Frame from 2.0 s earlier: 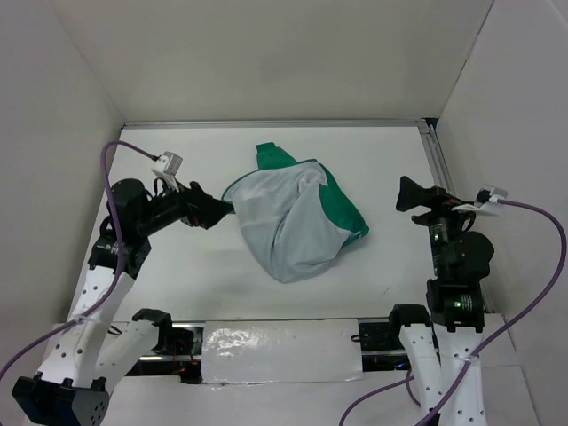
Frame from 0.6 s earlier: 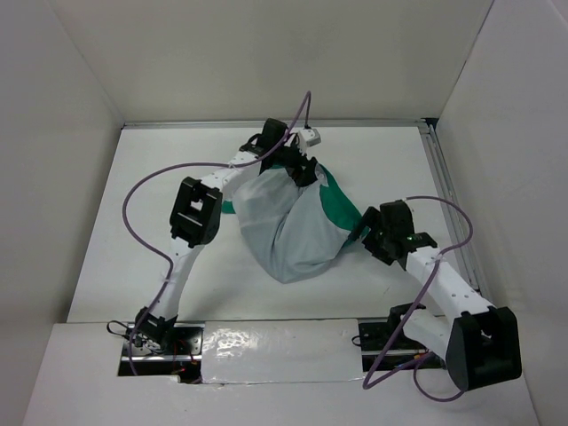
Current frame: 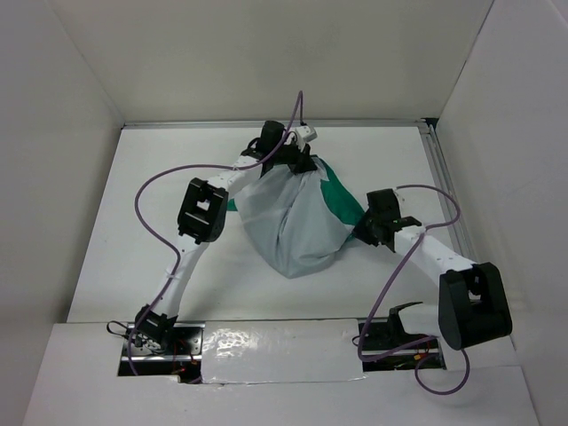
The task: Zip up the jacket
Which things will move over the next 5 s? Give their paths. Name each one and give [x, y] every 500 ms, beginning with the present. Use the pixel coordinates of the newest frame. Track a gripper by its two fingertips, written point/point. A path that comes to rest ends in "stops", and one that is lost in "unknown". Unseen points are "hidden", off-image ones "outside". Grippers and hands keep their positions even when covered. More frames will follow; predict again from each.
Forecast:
green jacket with grey lining: [295, 211] [307, 197] [350, 143] [323, 198] [294, 220] [291, 222] [292, 222] [300, 220] [315, 221] [317, 234] [314, 222]
robot's left gripper: [316, 167]/[317, 168] [303, 140]/[303, 140] [261, 45]/[261, 45] [271, 64]/[271, 64] [244, 173]/[269, 174] [176, 215]/[200, 199] [174, 248]/[193, 234] [196, 210]/[196, 210] [313, 239]/[313, 239] [287, 246]/[310, 257] [273, 242]/[295, 241]
robot's right gripper: [355, 234]/[355, 234] [372, 181]/[372, 181] [438, 127]/[438, 127] [397, 103]/[397, 103] [330, 167]/[357, 175] [352, 210]/[378, 224] [358, 223]/[382, 240] [365, 223]/[388, 241] [373, 224]/[396, 244] [367, 227]/[391, 244] [368, 242]/[372, 244]

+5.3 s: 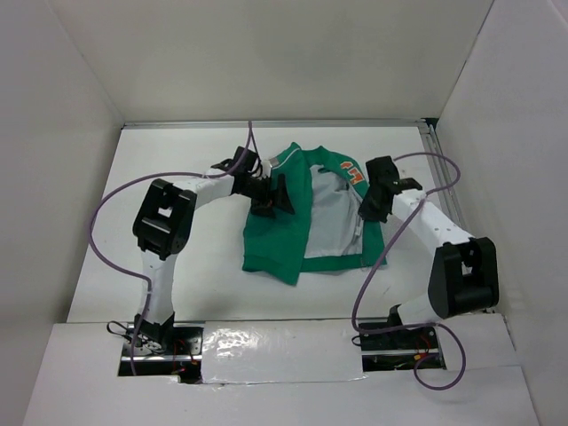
green jacket with grey lining: [312, 215] [300, 222] [294, 230] [295, 233] [295, 233] [297, 213] [302, 195] [304, 189] stops
robot's left gripper: [275, 217]/[293, 212] [268, 217]/[286, 212] [267, 226]/[288, 223] [267, 223]/[287, 220] [261, 234]/[281, 233] [265, 253]/[284, 251] [285, 225]/[302, 223] [272, 226]/[292, 227] [266, 235]/[287, 235] stops
robot's right gripper: [365, 219]/[365, 219] [312, 246]/[312, 246] [325, 254]/[325, 254] [294, 266]/[314, 264] [302, 280]/[329, 281] [309, 261]/[335, 270] [325, 220]/[350, 228] [339, 234]/[363, 239] [340, 242]/[361, 245] [333, 242]/[356, 241] [334, 243]/[357, 242]

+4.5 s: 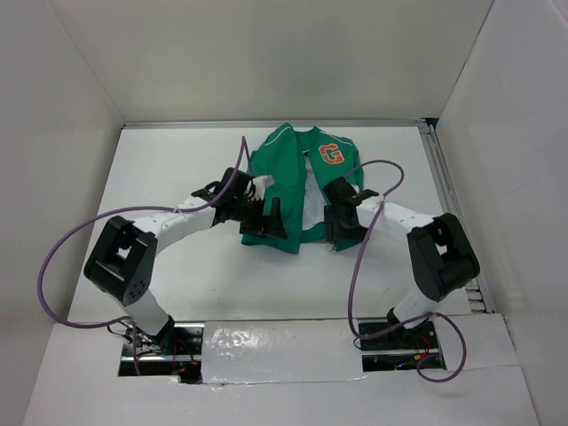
robot's left gripper: [266, 236]/[287, 237] [265, 236]/[286, 237] [267, 237]/[288, 238] [267, 236]/[287, 238] [266, 234]/[287, 236] [266, 233]/[286, 235] [267, 229]/[288, 231] [268, 235]/[290, 240] [269, 238]/[295, 240] [271, 241]/[299, 244] [274, 244]/[298, 245]
robot's right gripper: [333, 242]/[356, 241] [334, 243]/[357, 242] [334, 238]/[356, 239] [338, 242]/[352, 243] [340, 242]/[340, 242] [331, 245]/[338, 245] [333, 246]/[334, 246] [331, 232]/[331, 232] [332, 234]/[332, 234] [336, 236]/[336, 236] [340, 236]/[340, 236]

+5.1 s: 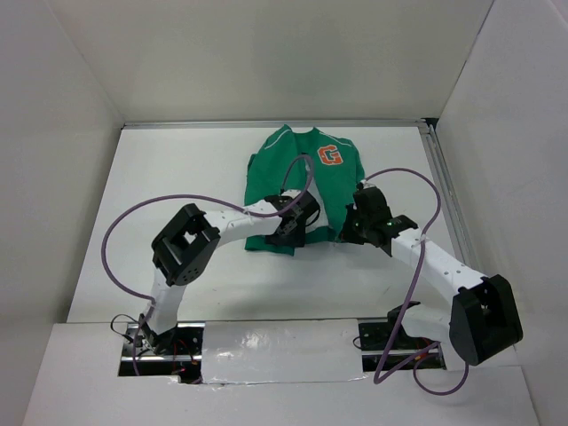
green jacket with grey lining: [304, 189] [304, 195] [304, 197] [304, 199] [305, 199] [305, 202] [306, 206] [307, 210] [308, 213] [311, 217] [311, 223]
robot's left gripper: [275, 245]/[296, 247] [287, 256]/[293, 257] [288, 258]/[302, 261] [291, 263]/[291, 263] [295, 223]/[295, 223] [302, 211]/[302, 211] [302, 204]/[302, 204] [300, 204]/[300, 204] [306, 207]/[306, 207] [318, 236]/[319, 236] [308, 263]/[330, 268]
robot's right gripper: [341, 235]/[341, 235] [344, 238]/[344, 238] [344, 240]/[344, 240] [342, 241]/[342, 241] [333, 223]/[333, 223] [319, 222]/[319, 222] [316, 211]/[316, 211] [316, 212]/[316, 212] [319, 214]/[319, 214] [352, 219]/[352, 219] [370, 234]/[370, 234]

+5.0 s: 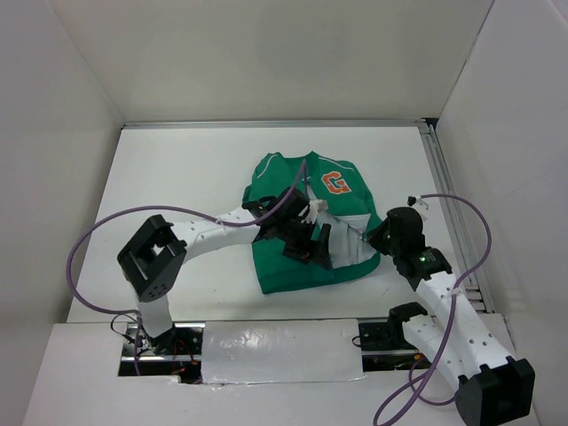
robot's left gripper: [308, 263]/[330, 268] [303, 266]/[331, 263] [303, 265]/[318, 264] [308, 266]/[308, 266] [310, 249]/[310, 249] [274, 246]/[275, 246] [271, 247]/[273, 246] [276, 241]/[277, 241] [306, 202]/[308, 202] [318, 196]/[319, 195] [319, 198]/[320, 198]
robot's right gripper: [370, 234]/[370, 234] [370, 237]/[370, 237] [373, 240]/[373, 240] [372, 241]/[372, 241] [367, 239]/[367, 239] [384, 247]/[384, 247] [407, 246]/[407, 246] [373, 217]/[373, 217] [337, 219]/[337, 219] [329, 224]/[329, 224] [328, 221]/[328, 221]

